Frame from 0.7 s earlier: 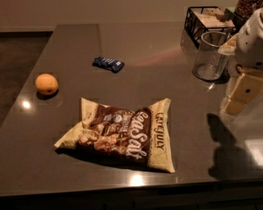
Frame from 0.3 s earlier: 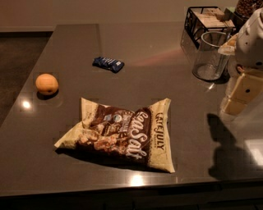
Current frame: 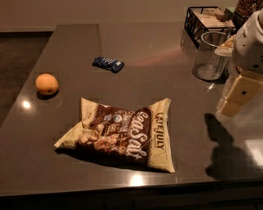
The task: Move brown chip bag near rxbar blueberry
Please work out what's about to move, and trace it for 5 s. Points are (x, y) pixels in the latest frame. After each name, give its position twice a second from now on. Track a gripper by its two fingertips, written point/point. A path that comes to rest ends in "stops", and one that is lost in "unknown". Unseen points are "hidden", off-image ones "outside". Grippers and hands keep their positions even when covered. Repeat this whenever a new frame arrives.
brown chip bag: (122, 133) (122, 133) (122, 133) (122, 133) (122, 133) (122, 133) (122, 131) (128, 116) (132, 99) (131, 84) (125, 71)
robot gripper: (221, 120)/(215, 52) (206, 123)/(203, 58) (192, 130)/(189, 66) (183, 143)/(173, 82) (173, 150)/(158, 91) (164, 151)/(147, 99) (159, 139)/(150, 104) (161, 110)/(158, 96) (161, 89)/(160, 82) (159, 74)/(158, 68) (151, 64)/(151, 59)

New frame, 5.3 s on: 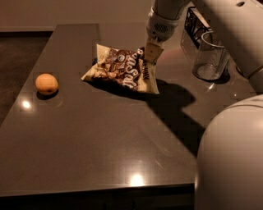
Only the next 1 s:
robot gripper: (150, 62)/(150, 57) (146, 66)/(148, 56) (142, 74)/(147, 51)

